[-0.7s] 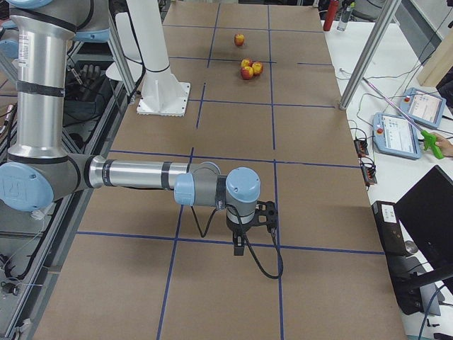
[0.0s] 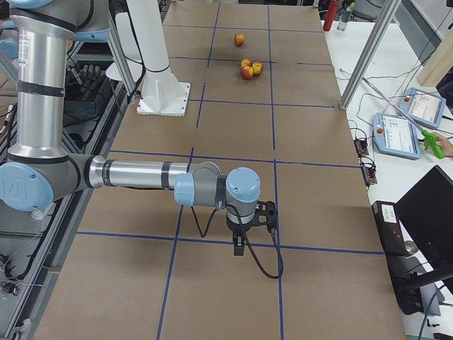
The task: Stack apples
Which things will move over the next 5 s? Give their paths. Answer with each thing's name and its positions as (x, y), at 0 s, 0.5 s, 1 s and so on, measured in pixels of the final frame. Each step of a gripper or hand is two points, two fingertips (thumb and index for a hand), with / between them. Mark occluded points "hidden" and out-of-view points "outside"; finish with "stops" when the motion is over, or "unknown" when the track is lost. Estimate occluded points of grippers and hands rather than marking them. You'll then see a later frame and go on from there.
red-yellow apple: (239, 40) (239, 40) (239, 40) (239, 40) (239, 40) (239, 40) (243, 44) (247, 49) (251, 55) (250, 59) (250, 59)
robot's left gripper: outside (259, 12)/(257, 17) (247, 29)/(246, 35) (240, 36)/(240, 42) (239, 38)/(238, 44) (238, 39)/(238, 45) (240, 41)/(239, 45) (250, 45)/(249, 49) (249, 56)/(248, 62) (249, 60)/(248, 66) (249, 60)/(248, 66)

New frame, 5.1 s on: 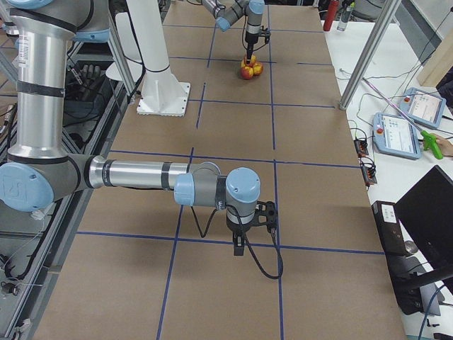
human hand: (431, 134)/(435, 142) (431, 134)/(435, 143) (431, 134)/(435, 143) (431, 134)/(432, 144) (432, 135)/(427, 144) (432, 135)/(423, 144) stops
robot's left gripper: (249, 60)/(248, 66) (249, 55)/(248, 63) (258, 33)/(256, 41) (261, 8)/(258, 16) outside outside outside outside outside outside outside

